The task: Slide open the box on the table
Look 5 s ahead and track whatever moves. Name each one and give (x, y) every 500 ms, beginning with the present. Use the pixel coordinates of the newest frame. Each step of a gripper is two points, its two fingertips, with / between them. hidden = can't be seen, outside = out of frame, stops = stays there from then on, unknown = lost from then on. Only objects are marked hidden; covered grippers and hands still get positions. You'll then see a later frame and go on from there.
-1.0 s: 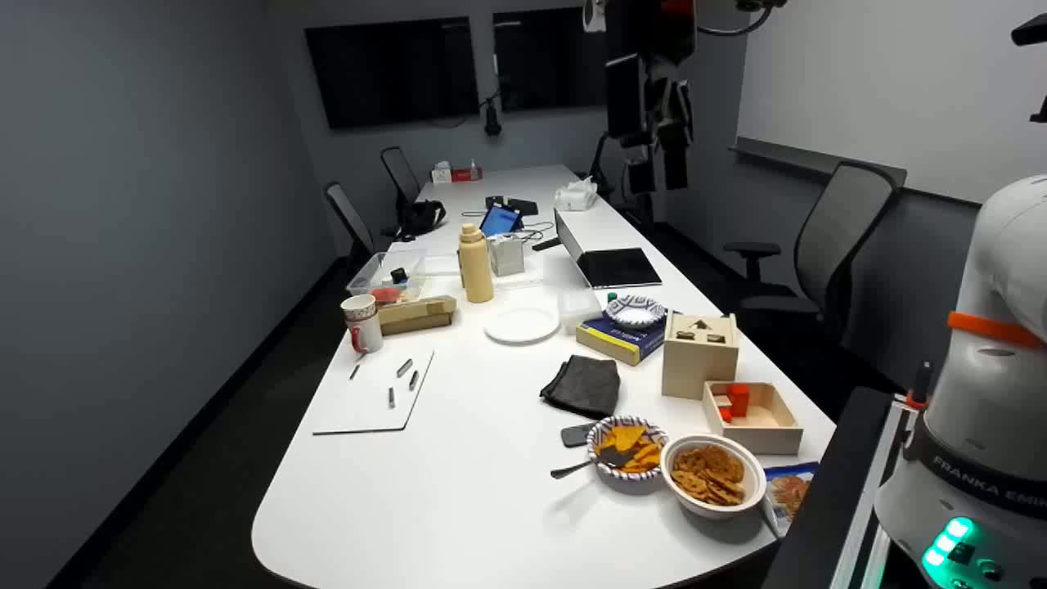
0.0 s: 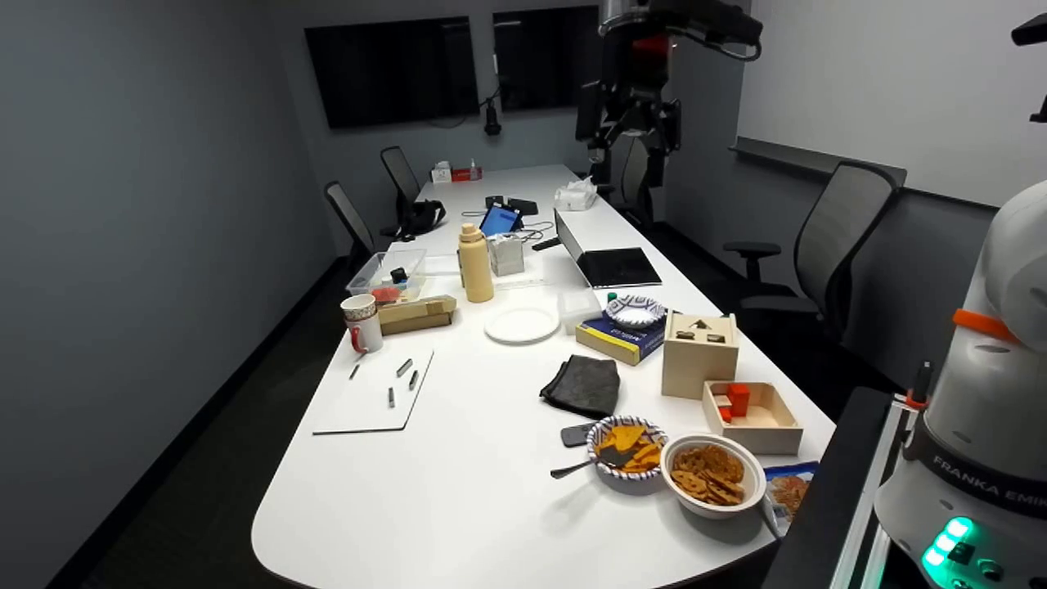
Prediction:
gripper: (654, 188)/(606, 187) (658, 210)/(603, 207) (681, 237)/(627, 231) (697, 259)/(648, 251) (711, 288)/(664, 282) (714, 308)/(671, 305) (717, 320)/(675, 318) (724, 331)/(681, 329) (728, 342)/(686, 340) stops

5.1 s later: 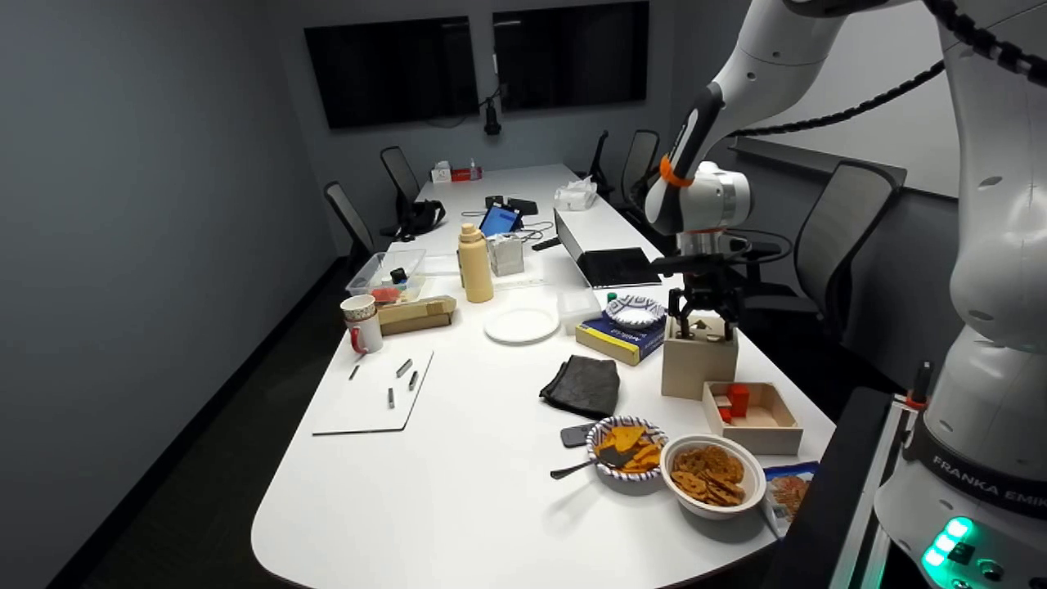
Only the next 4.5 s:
gripper: (729, 340)/(688, 337) (725, 338)/(685, 334) (724, 334)/(685, 330) (722, 331)/(684, 327) (721, 329)/(683, 325) (725, 326)/(687, 323) (728, 323)/(691, 320) (729, 320)/(692, 318) (727, 314)/(691, 312) (716, 287)/(680, 281)

